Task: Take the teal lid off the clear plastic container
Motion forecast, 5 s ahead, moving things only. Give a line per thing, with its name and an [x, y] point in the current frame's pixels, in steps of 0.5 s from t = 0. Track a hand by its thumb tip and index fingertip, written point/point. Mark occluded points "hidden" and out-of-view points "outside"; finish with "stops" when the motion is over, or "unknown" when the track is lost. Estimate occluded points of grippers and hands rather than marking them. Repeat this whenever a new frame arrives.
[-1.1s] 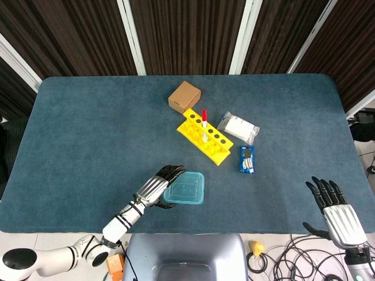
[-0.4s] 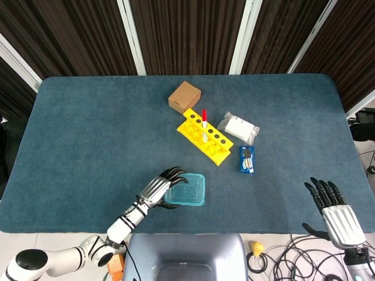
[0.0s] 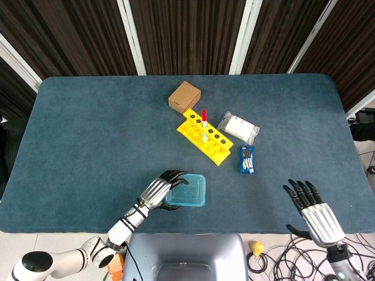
teal lid: [186, 190] [186, 191] [185, 191] [184, 191] [184, 191] [183, 191] [182, 190] [180, 189] [179, 188] stops
clear plastic container: [186, 190] [186, 191] [185, 191] [184, 191] [184, 191] [183, 191] [182, 191] [180, 190] [179, 189] stops
left robot hand: [179, 207]/[189, 183] [180, 207]/[189, 184] [179, 207]/[188, 184] [179, 207]/[188, 184] [178, 207]/[187, 184] [178, 207]/[186, 184] [177, 207]/[186, 184] [176, 206]/[185, 183] [173, 205]/[183, 181] stops
right robot hand: [287, 225]/[283, 186] [224, 215]/[214, 194] [201, 207]/[195, 195] [202, 209]/[196, 196] [199, 209]/[194, 197] [197, 209]/[193, 196] [197, 207]/[192, 194] [196, 205]/[192, 191] [192, 203]/[186, 190] [189, 202]/[184, 188] [187, 203]/[181, 190]

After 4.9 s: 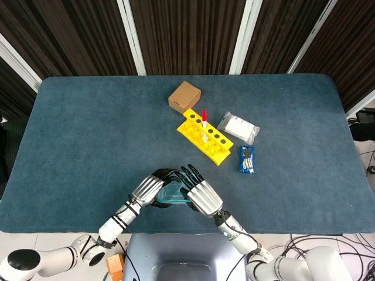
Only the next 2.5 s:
teal lid: [176, 187] [179, 187] [192, 184] [218, 178] [230, 182] [235, 185]
left robot hand: [172, 205]/[180, 181] [172, 203]/[180, 177] [163, 191]/[169, 160] [145, 187]/[150, 156] [139, 188]/[144, 157] [119, 194]/[126, 163]
right robot hand: [186, 203]/[180, 190] [189, 204]/[183, 191] [198, 205]/[192, 193] [227, 203]/[217, 187] [235, 208]/[219, 183] [261, 217]/[246, 184]

